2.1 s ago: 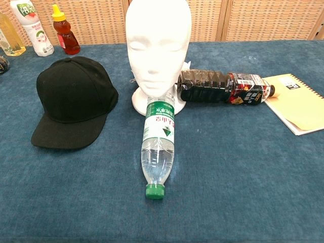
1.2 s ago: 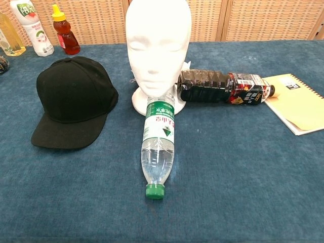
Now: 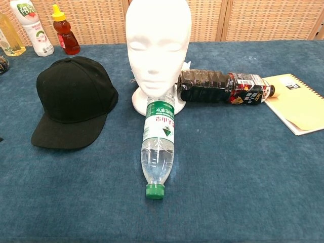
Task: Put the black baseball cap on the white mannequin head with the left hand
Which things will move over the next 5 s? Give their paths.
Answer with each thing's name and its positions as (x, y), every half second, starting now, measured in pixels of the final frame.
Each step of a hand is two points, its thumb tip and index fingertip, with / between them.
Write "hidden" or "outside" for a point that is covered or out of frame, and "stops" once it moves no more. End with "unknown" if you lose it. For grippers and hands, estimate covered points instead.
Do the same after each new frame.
black baseball cap: (74, 102) (74, 102) (74, 102) (76, 101) (84, 82) (94, 60) (95, 61) (96, 63) (87, 55) (88, 21) hidden
left five-fingered robot hand: (3, 139)/(0, 124) (42, 153)/(27, 140) (58, 152)/(45, 141) (62, 149)/(51, 138) (70, 120)/(58, 110) (75, 79)/(61, 70) (81, 80)/(75, 72) (84, 82)/(81, 75) (73, 57)/(71, 48) outside outside

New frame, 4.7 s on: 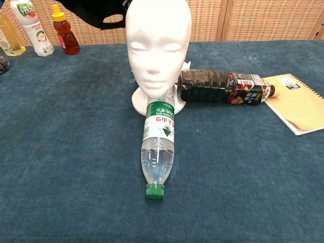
black baseball cap: (93, 2) hidden (176, 0) (169, 2) (159, 4) (154, 6) (151, 8) stops
left five-fingered robot hand: outside outside outside (130, 2)/(121, 0) (126, 11)/(122, 4) (122, 16)/(119, 3) (119, 19)/(103, 1) (110, 29)/(74, 1) (71, 40)/(46, 5) (14, 52)/(21, 14) outside

